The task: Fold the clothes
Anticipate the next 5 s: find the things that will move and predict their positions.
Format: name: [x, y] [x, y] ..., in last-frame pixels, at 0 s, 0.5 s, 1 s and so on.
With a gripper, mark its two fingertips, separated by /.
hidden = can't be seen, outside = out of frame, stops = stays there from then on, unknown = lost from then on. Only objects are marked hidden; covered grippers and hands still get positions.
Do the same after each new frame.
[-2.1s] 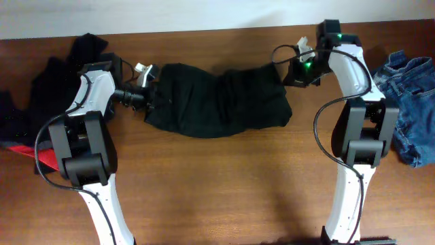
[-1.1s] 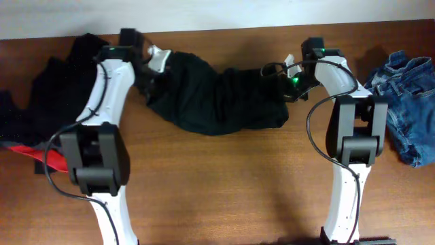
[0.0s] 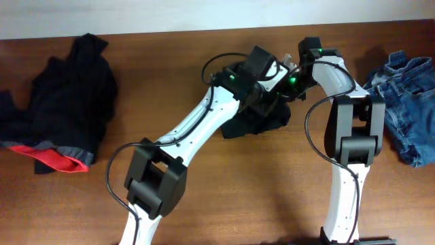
dark green-black garment: [255, 104] [261, 103] [264, 104] [258, 101] [254, 100] [248, 102] [234, 105] [231, 106] [228, 106] stops
robot's left gripper: [269, 99]/[270, 99] [270, 99]/[271, 100] [270, 101]/[271, 102] [267, 87]/[286, 101] [272, 88]/[283, 96] [241, 84]/[241, 84] [187, 83]/[204, 86] [177, 76]/[177, 76] [148, 65]/[180, 63] [96, 54]/[132, 45] [95, 60]/[131, 51]
robot's right gripper: [272, 100]/[272, 100] [262, 87]/[279, 93] [283, 65]/[302, 77] [308, 34]/[321, 51] [306, 40]/[318, 59] [301, 57]/[317, 76] [286, 76]/[304, 92] [286, 83]/[303, 92] [265, 79]/[290, 80] [245, 95]/[271, 88] [234, 102]/[260, 91]

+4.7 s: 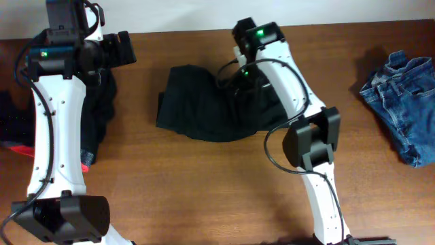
dark green-black garment: [225, 105] [225, 105] [224, 105] [224, 105] [217, 99] [216, 99] [212, 100] [207, 100] [196, 97] [192, 99] [192, 99]
robot's left gripper: [95, 57]/[131, 48] [95, 61]/[132, 52] [96, 63]/[132, 54] [87, 64]/[124, 54] [95, 74]/[120, 67] [160, 90]/[160, 90] [173, 106]/[173, 106] [172, 118]/[172, 118] [172, 119]/[173, 118] [153, 125]/[171, 114] [137, 118]/[157, 105]
robot's right gripper: [239, 99]/[265, 89] [237, 106]/[259, 97] [244, 106]/[252, 103] [243, 94]/[246, 93] [222, 73]/[224, 73] [218, 73]/[220, 73] [218, 74]/[220, 73] [201, 72]/[203, 71] [178, 69]/[179, 69] stops

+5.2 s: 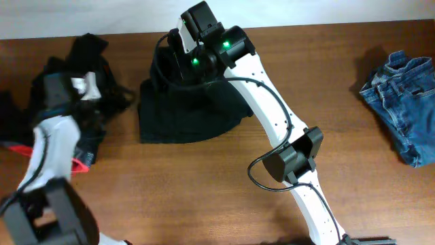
dark green-black garment: [192, 99] [186, 107] [186, 107] [188, 106] [190, 105] [189, 108] [184, 114] [181, 119] [175, 124] [174, 124] [178, 121]
robot's left gripper: [116, 111]/[135, 96] [71, 107]/[88, 87] [79, 104]/[94, 88] [149, 78]/[149, 78] [169, 73]/[169, 73] [174, 98]/[174, 98] [167, 112]/[167, 112] [162, 123]/[162, 123] [157, 126]/[157, 126] stops
robot's right gripper: [177, 71]/[178, 70] [161, 89]/[164, 88] [150, 99]/[177, 87] [208, 60]/[208, 60] [196, 75]/[196, 75] [197, 87]/[197, 87] [202, 102]/[202, 102] [217, 98]/[217, 98] [224, 83]/[242, 93] [195, 108]/[213, 113] [193, 121]/[193, 122]

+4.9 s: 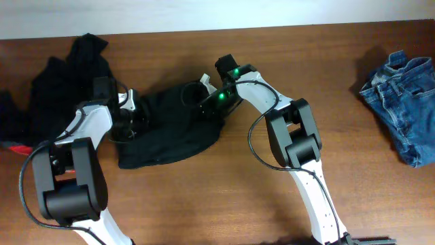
dark green-black garment: [170, 127] [208, 96] [246, 66] [285, 45] [329, 40] [367, 45] [389, 59] [410, 72] [413, 89] [415, 107] [416, 113]
robot's left gripper: [155, 126]/[155, 126] [160, 118]/[168, 113] [162, 114]/[169, 109] [155, 118]/[163, 112] stops
robot's right gripper: [192, 121]/[194, 122] [201, 108]/[202, 108] [246, 76]/[247, 76] [296, 27]/[297, 28] [344, 21]/[345, 21] [418, 23]/[419, 24] outside outside outside outside outside

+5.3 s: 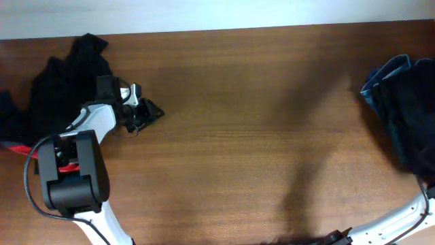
robot's left gripper: [155, 121]/[163, 115] [155, 121]/[163, 115] [155, 121]/[163, 115] [155, 121]/[163, 115] [155, 120]/[163, 115] [155, 121]/[163, 115] [155, 121]/[163, 115] [155, 121]/[163, 115] [155, 121]/[163, 115] [154, 121]/[162, 115] [144, 118]/[165, 104]
robot's right gripper: outside outside [428, 78]/[428, 78] [407, 84]/[407, 84] [413, 69]/[413, 70] [429, 79]/[429, 87] [398, 98]/[399, 104] [417, 77]/[419, 88] outside [432, 80]/outside outside

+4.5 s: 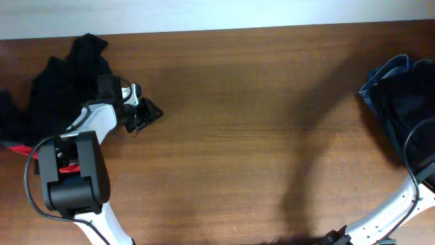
robot's left gripper: [154, 121]/[162, 115] [144, 118]/[165, 104] [143, 118]/[164, 104] [143, 118]/[164, 104] [143, 118]/[164, 104] [142, 118]/[164, 104] [141, 117]/[163, 103] [141, 117]/[162, 103] [141, 117]/[162, 103] [104, 107]/[134, 94] [70, 102]/[120, 106]
robot's right gripper: [432, 80]/outside outside [350, 8]/[376, 23] [247, 32]/[278, 32] [259, 36]/[291, 14] [288, 66]/[329, 29] [291, 148]/[328, 128] [291, 155]/[325, 143] stops

